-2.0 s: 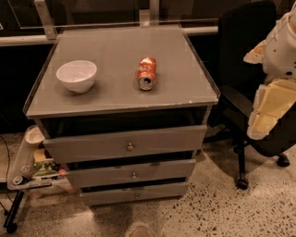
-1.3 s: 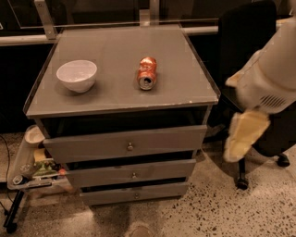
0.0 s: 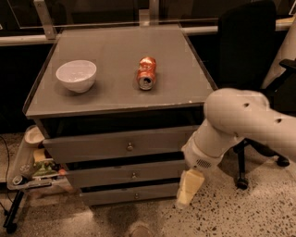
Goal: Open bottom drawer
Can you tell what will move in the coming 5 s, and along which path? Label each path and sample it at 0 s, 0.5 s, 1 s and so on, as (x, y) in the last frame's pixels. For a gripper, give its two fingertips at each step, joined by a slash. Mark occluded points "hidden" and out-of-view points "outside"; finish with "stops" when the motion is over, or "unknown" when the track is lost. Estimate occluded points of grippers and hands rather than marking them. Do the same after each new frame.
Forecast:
robot gripper with yellow fingers: (180, 206)/(182, 150) (163, 213)/(170, 164) (156, 214)/(164, 170) (153, 218)/(160, 178) (152, 220)/(160, 183) (153, 220)/(162, 186) (152, 219)/(162, 185) (152, 216)/(163, 183) (153, 213)/(164, 181) (152, 214)/(163, 183) (152, 215)/(163, 186)

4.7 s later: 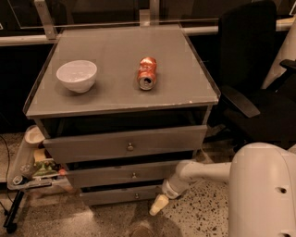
grey drawer with metal knob: (134, 191) (134, 191) (134, 191) (134, 191) (134, 191) (134, 191) (134, 191) (134, 192) (134, 195) (133, 198) (134, 204)
robot gripper with yellow fingers: (152, 214)/(162, 184) (152, 216)/(163, 187) (153, 214)/(164, 187) (154, 212)/(164, 187) (154, 210)/(164, 186) (154, 209)/(163, 186) (154, 209)/(163, 187) (155, 211)/(163, 188) (157, 214)/(165, 190) (160, 218)/(168, 192) (168, 223)/(176, 197)

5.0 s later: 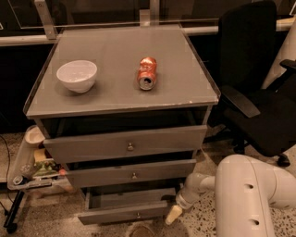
grey drawer with metal knob: (134, 204) (134, 204) (134, 205) (134, 206) (134, 207) (134, 207) (134, 207) (134, 208) (134, 210) (134, 211) (134, 212)
robot gripper with yellow fingers: (168, 223)/(176, 197) (167, 224)/(175, 197) (167, 226)/(175, 199) (168, 227)/(175, 200) (168, 230)/(176, 202) (168, 231)/(176, 203) (167, 233)/(175, 204) (168, 235)/(175, 207) (169, 235)/(176, 208) (170, 235)/(177, 210) (171, 235)/(178, 212)

